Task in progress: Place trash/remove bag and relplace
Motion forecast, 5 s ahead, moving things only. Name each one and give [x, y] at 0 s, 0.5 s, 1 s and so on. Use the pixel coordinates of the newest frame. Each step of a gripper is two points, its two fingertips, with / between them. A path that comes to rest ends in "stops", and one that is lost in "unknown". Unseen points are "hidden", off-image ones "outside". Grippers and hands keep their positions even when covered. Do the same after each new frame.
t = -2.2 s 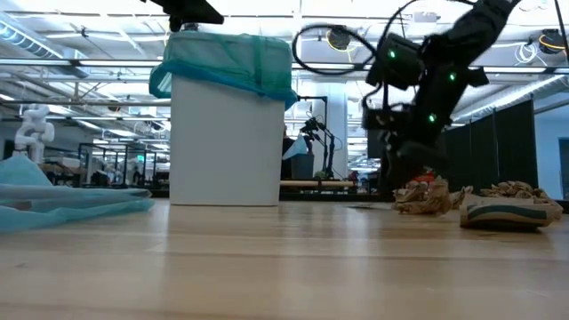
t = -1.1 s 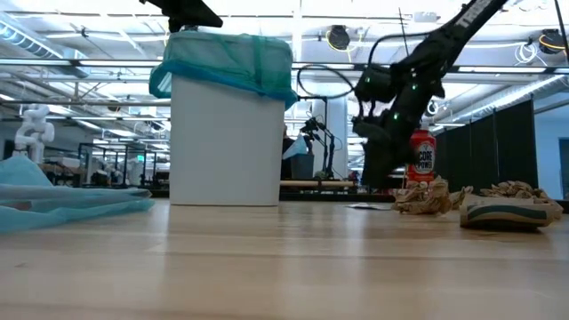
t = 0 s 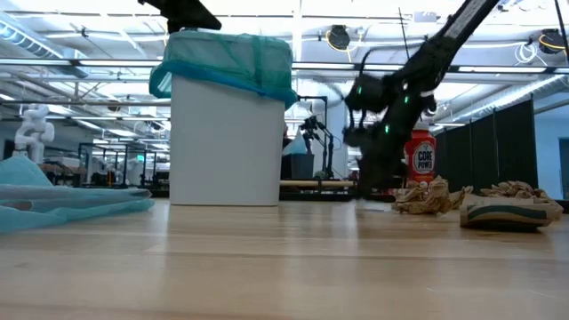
white paper slip: [373, 204] [352, 97] [294, 10] [257, 26] hidden hidden hidden hidden hidden hidden hidden
crumpled brown paper: [422, 197] [422, 197] [422, 197] [422, 197] [422, 197] [422, 197] [422, 197] [422, 194] [420, 178] [334, 68] hidden
robot's left gripper: [219, 26]/[219, 26] [221, 22]/[221, 22] [222, 19]/[222, 19] [223, 16]/[223, 16] [227, 12]/[227, 12] [240, 7]/[240, 7] [241, 11]/[241, 11] [247, 23]/[247, 23] [247, 21]/[247, 21] outside [186, 45]/[186, 45]
robot's right gripper: [356, 196]/[356, 196] [344, 78]/[344, 78] outside [258, 31]/[259, 32] [282, 21]/[287, 28] [361, 38]/[359, 47] [402, 135]/[402, 144] [415, 193]/[417, 193] [405, 199]/[406, 199] [310, 67]/[310, 67] outside

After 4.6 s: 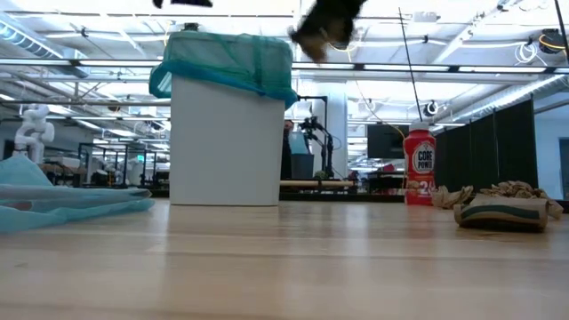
white trash bin with teal liner: [226, 120] [230, 120] [235, 120] [242, 117] [255, 110] [258, 108] [272, 106] [281, 106] [281, 105] [271, 103] [264, 101]
crumpled brown paper: [453, 197] [453, 197] [453, 197] [453, 197] [453, 197] [453, 197] [453, 197] [453, 197] [452, 197] [449, 196] [441, 180]
robot's left gripper: [212, 5]/[212, 5] [178, 45]/[178, 45] [182, 75]/[182, 75] [219, 86]/[219, 86] [229, 71]/[229, 71] [200, 57]/[200, 57] [214, 66]/[214, 66] [221, 66]/[221, 66] [224, 59]/[224, 59] [224, 59]/[224, 59] [217, 30]/[217, 30]
robot's right gripper: [295, 35]/[295, 35] outside [244, 32]/[246, 34] [259, 11]/[268, 24] outside/[328, 10] [362, 28]/[362, 32] [357, 61]/[357, 62] [420, 100]/[420, 100] [441, 163]/[449, 161] [450, 206]/[459, 198] [441, 194]/[442, 194]

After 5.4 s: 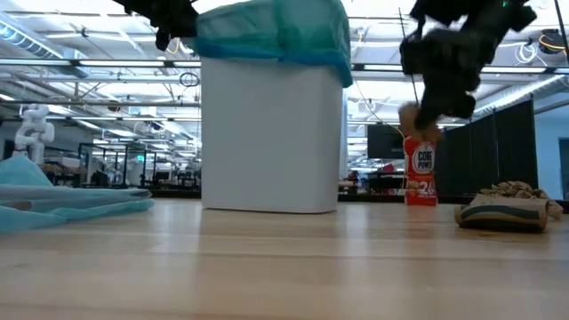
white trash bin with teal liner: [270, 105] [270, 105] [288, 101] [320, 100] [330, 99] [332, 99] [336, 97] [358, 89] [396, 87] [352, 99] [318, 109]
crumpled brown paper: [419, 124] [375, 4] hidden hidden hidden hidden hidden hidden hidden hidden hidden
robot's left gripper: [216, 35]/[216, 35] [207, 57]/[208, 54] [221, 57]/[222, 53] [246, 62]/[246, 59] [252, 30]/[253, 27] [245, 31]/[245, 27] [232, 4]/outside [219, 7]/[219, 7] outside outside [211, 7]/[211, 7]
robot's right gripper: [418, 129]/[418, 129] outside outside outside/[312, 13] outside/[321, 5] outside/[330, 13] outside/[351, 2] [458, 14]/[439, 41] outside/[416, 26] outside [434, 46]/[437, 50]

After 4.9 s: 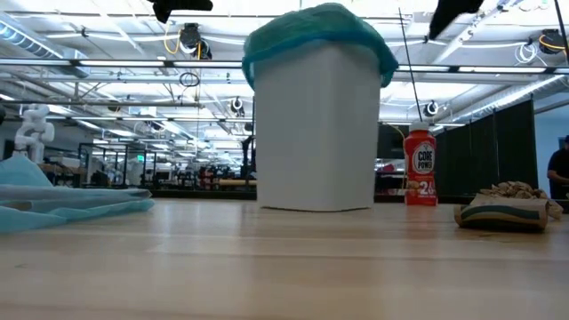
red Core Power bottle: [420, 165] [420, 165] [420, 165] [424, 136] [429, 98] [395, 33] hidden hidden hidden hidden hidden
robot's right gripper: [432, 28]/[432, 38] [418, 85]/[433, 81] [410, 126]/[427, 122] [408, 136]/[417, 134] [423, 99]/[432, 97] outside outside outside/[344, 7] outside [344, 46]/[344, 46] [357, 82]/[357, 82]

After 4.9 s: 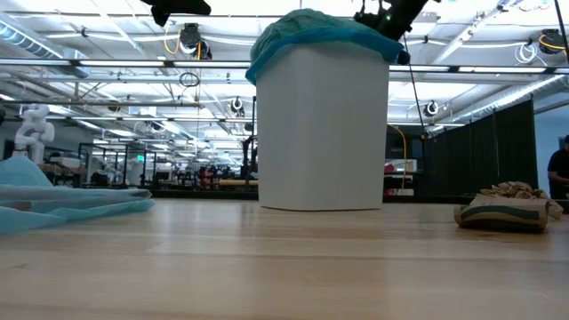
crumpled brown paper: [519, 199] [519, 199] [519, 199] [519, 199] [519, 199] [521, 200] [500, 151] [424, 52] [348, 2] hidden hidden
robot's left gripper: [210, 12]/[210, 12] [209, 12]/[209, 12] [210, 12]/[210, 12] [209, 25]/[209, 25] [216, 41]/[216, 40] [216, 41]/[216, 41] [216, 41]/[216, 40] [216, 41]/[216, 40] [214, 44]/[214, 44] stops
robot's right gripper: [353, 77]/[353, 77] [372, 30]/[372, 30] [450, 64]/[450, 64] [502, 135]/[502, 135] [524, 172]/[514, 163] [530, 217]/[525, 203] [500, 179]/[500, 179] [398, 11]/[398, 11] [340, 7]/[340, 7] [332, 30]/[342, 35] [377, 9]/[379, 19]

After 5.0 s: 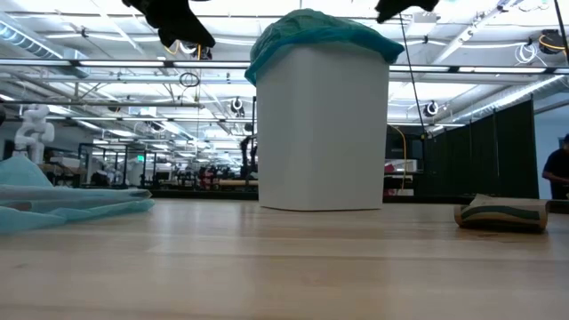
robot's left gripper: [213, 45]/[213, 45] [212, 47]/[212, 47] [211, 48]/[211, 48] [211, 48]/[211, 48] [212, 48]/[212, 47] [216, 60]/[216, 60] [219, 67]/[219, 67] [222, 64]/[222, 64] [217, 69]/[217, 69] stops
robot's right gripper: [377, 9]/[379, 19] [471, 74]/[462, 88] [518, 194]/[500, 195] [507, 244]/[502, 239] [474, 168]/[474, 168] outside outside [327, 7]/[330, 15] outside [536, 25]/[522, 46] outside

